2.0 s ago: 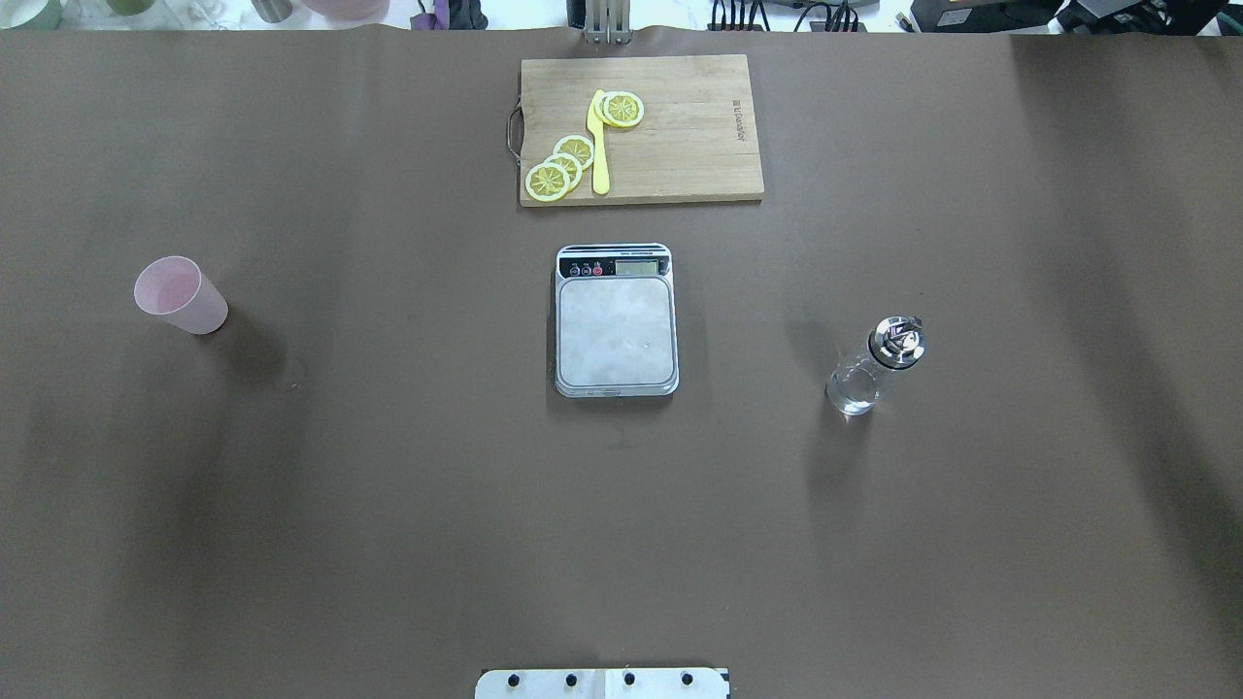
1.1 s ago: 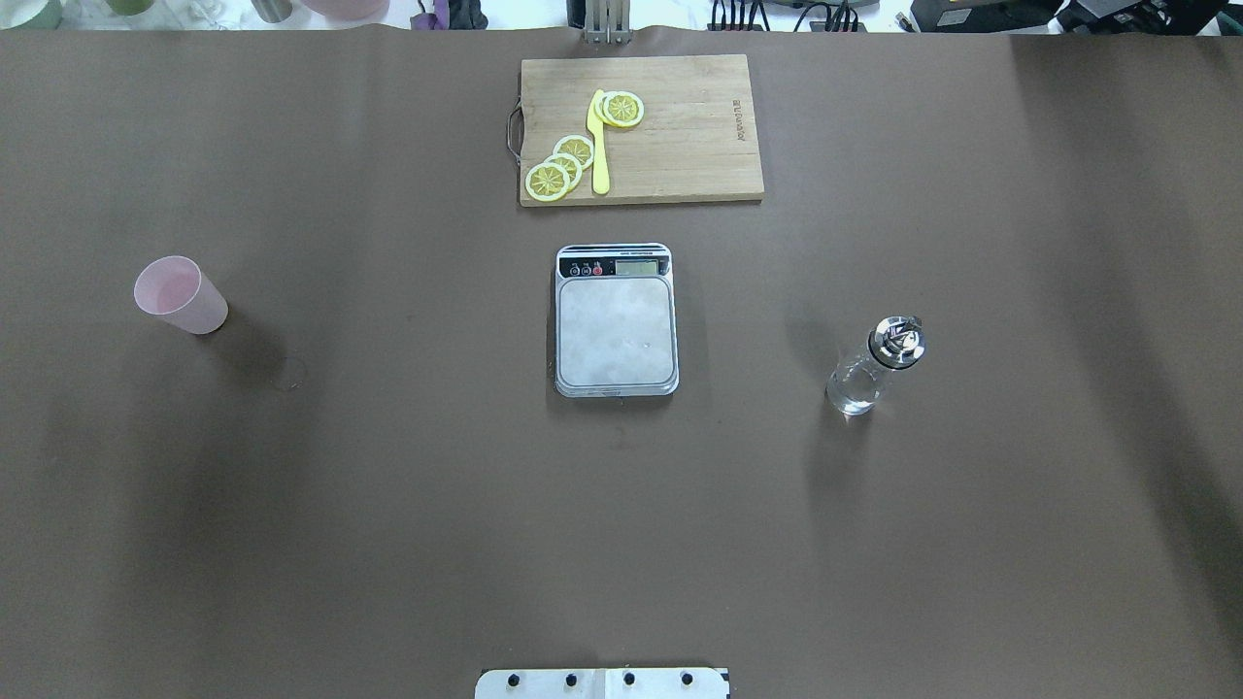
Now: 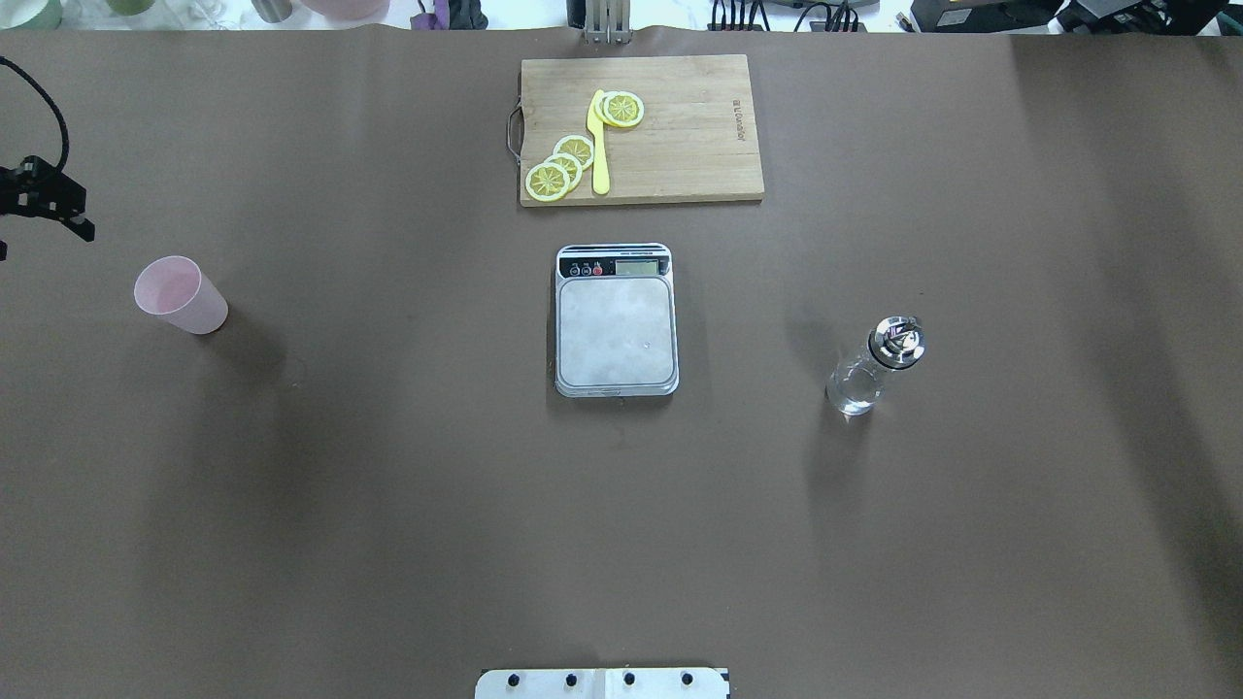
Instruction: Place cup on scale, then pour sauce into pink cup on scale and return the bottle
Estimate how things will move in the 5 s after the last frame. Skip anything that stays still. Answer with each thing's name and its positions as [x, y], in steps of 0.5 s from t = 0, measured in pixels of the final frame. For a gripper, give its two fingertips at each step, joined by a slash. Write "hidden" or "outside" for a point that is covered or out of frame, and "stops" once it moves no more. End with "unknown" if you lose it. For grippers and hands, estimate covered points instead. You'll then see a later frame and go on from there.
pink plastic cup: [181, 295] [181, 295] [181, 295] [181, 295] [181, 295] [181, 295] [181, 295] [181, 295] [186, 295] [219, 267] [257, 233]
robot's left gripper: [7, 254]/[88, 237] [64, 258]/[143, 241] [77, 265]/[153, 250] [79, 269]/[152, 255] [85, 278]/[156, 264] [96, 292]/[162, 277] [120, 297]/[162, 287] [129, 304]/[169, 295] [146, 304]/[161, 300] [164, 291]/[166, 291] [213, 245]/[215, 245]
robot's right gripper: outside outside outside outside outside [1224, 307]/outside [1151, 324]/[1218, 311] [1091, 345]/[1155, 324] [1024, 370]/[1084, 343] [984, 386]/[1040, 353] [938, 375]/[990, 337]

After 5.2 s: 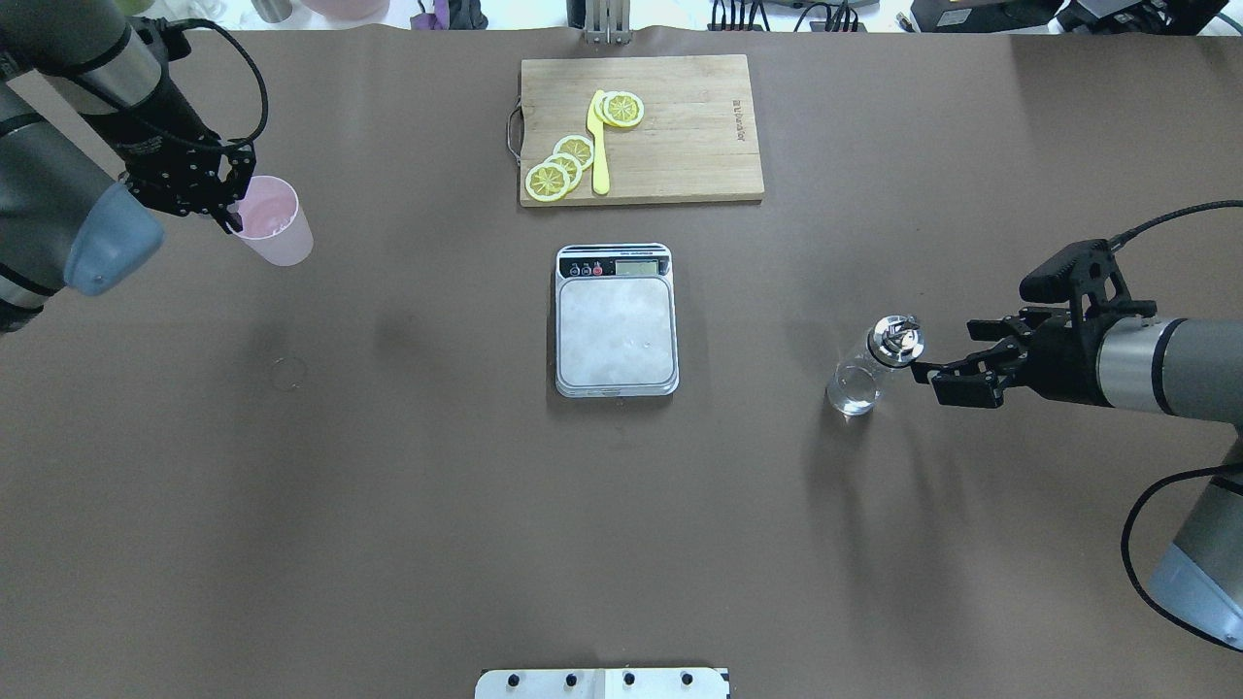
pink plastic cup: [272, 219] [361, 217] [446, 222] [512, 230] [571, 240] [601, 262] [631, 283] [646, 297] [648, 304] stops
clear glass bottle with metal spout: [874, 367] [874, 366] [874, 367] [874, 367] [874, 367] [874, 367] [874, 367] [873, 366] [871, 364] [875, 354] [863, 313]
robot's left gripper: [237, 229]/[239, 228] [328, 226]/[330, 226] [412, 234]/[413, 233] [481, 248]/[482, 247] [543, 252]/[545, 251] [591, 276]/[592, 275] [611, 295]/[613, 294] [620, 313]/[621, 312] [619, 321]/[636, 312] [584, 316]/[653, 279] [476, 295]/[560, 264]
robot's right gripper: [916, 371]/[967, 332] [901, 376]/[952, 337] [888, 394]/[938, 354] [876, 396]/[926, 354] [872, 382]/[923, 337] [857, 391]/[906, 345] [853, 394]/[900, 348] [839, 388]/[886, 341] [843, 373]/[883, 332] [852, 356]/[886, 320] [845, 315]/[880, 282]

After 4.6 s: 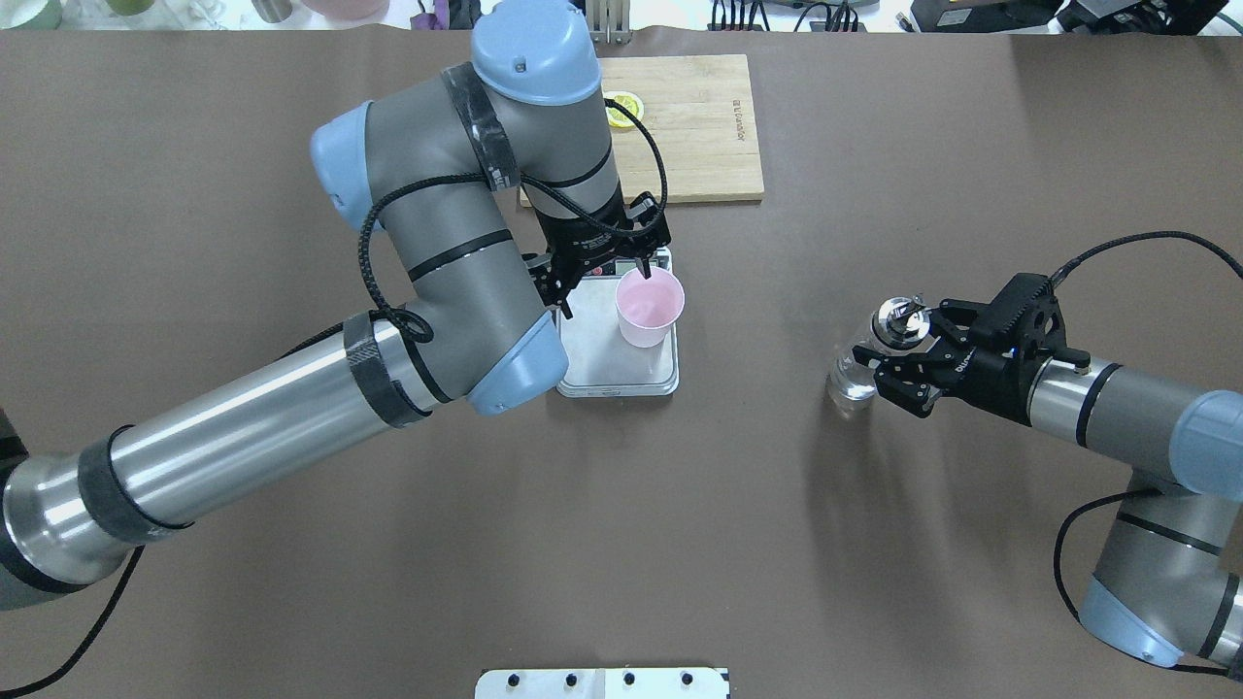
clear glass bottle with metal spout: [878, 349] [857, 299] [841, 272] [839, 263] [833, 256] hidden hidden hidden hidden hidden [780, 297]
robot's left gripper: [569, 309]/[640, 273] [426, 289]/[511, 261] [238, 214]/[328, 194] outside/[86, 148] outside outside outside outside outside outside outside
robot's right gripper: [855, 349]/[889, 314] [834, 301]/[871, 268] [807, 272]/[848, 238] [802, 263]/[844, 223] [797, 261]/[832, 213] [772, 269]/[798, 215] [754, 263]/[773, 208] [750, 263]/[767, 208] [766, 273]/[784, 218] [757, 304]/[772, 249] [750, 327]/[761, 272]

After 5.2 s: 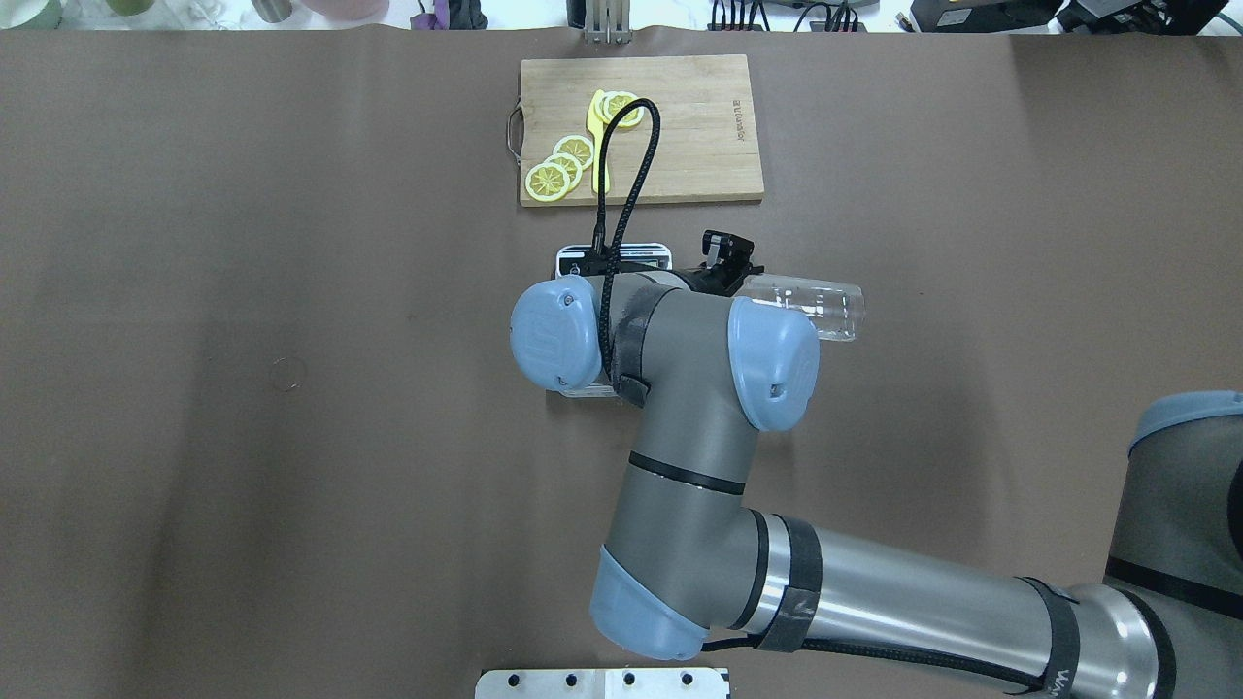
clear glass bottle with metal spout: [775, 301] [779, 299] [792, 285] [788, 283] [788, 282] [790, 287] [792, 297] stops
robot's right gripper: [745, 328]/[755, 273] [748, 325]/[757, 270] [763, 311]/[773, 256] [762, 307]/[771, 253] [763, 307]/[770, 251] [765, 312]/[772, 256] [769, 328]/[775, 272] [771, 338]/[775, 282] [775, 340]/[779, 283] [777, 339]/[781, 282] [769, 330]/[775, 273]

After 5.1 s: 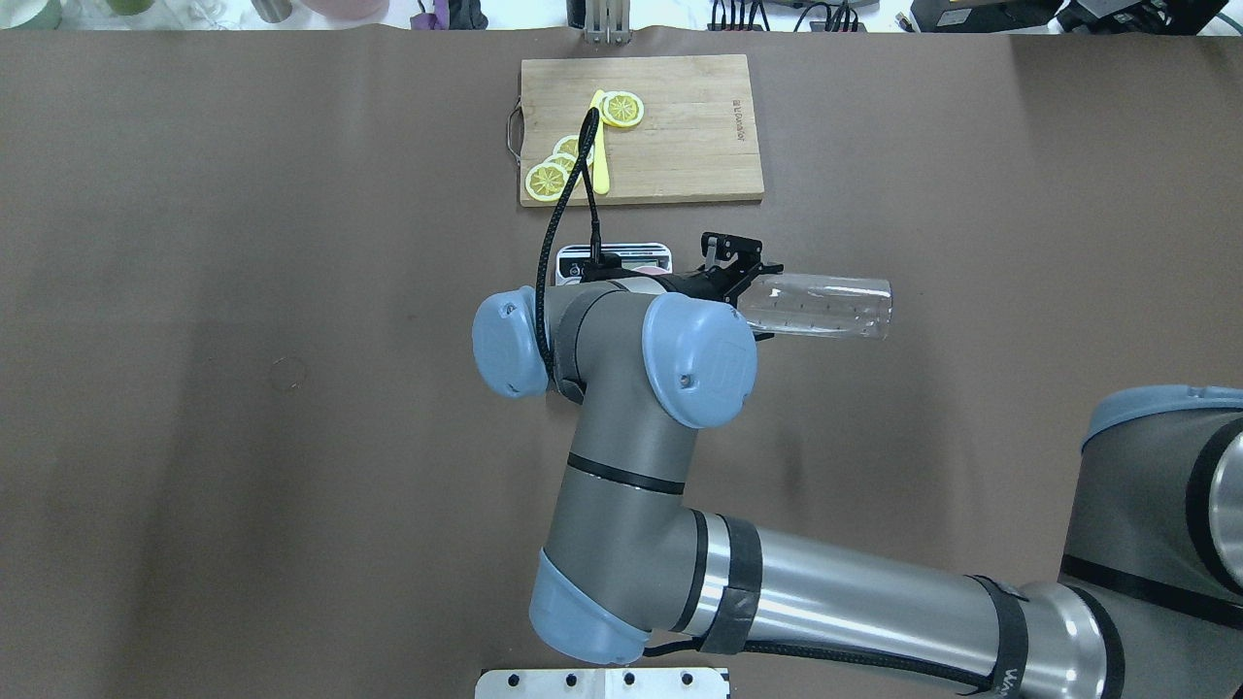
clear glass bottle with metal spout: [794, 303] [815, 285] [855, 262] hidden [891, 225] [932, 233] [982, 244] [1013, 257] [1039, 272] [1056, 292] [1074, 312]
robot's right gripper: [769, 329]/[776, 272] [774, 316]/[786, 258] [791, 282]/[812, 224] [808, 253]/[840, 195] [841, 231]/[879, 178] [908, 244]/[945, 195] [950, 255]/[985, 209] [995, 258]/[1023, 215] [1020, 282]/[1044, 241] [1042, 303]/[1065, 262] [1060, 320]/[1082, 280]

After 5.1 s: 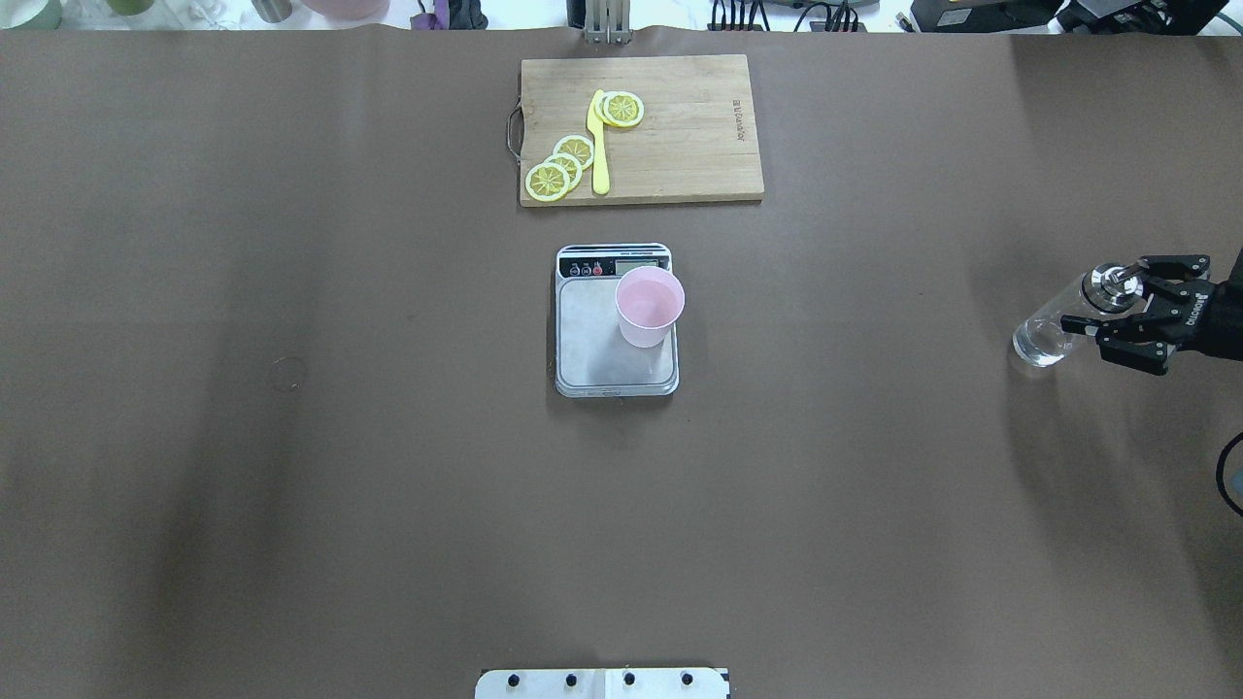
robot's right gripper: [1061, 320]/[1082, 280] [1061, 319]/[1082, 279] [1060, 317]/[1081, 278] [1062, 317]/[1084, 279] [1062, 317]/[1084, 278] [1062, 316]/[1084, 277] [1062, 315]/[1086, 275] [1064, 323]/[1096, 270] [1077, 336]/[1109, 282] [1092, 352]/[1122, 299] [1158, 370]/[1184, 322]

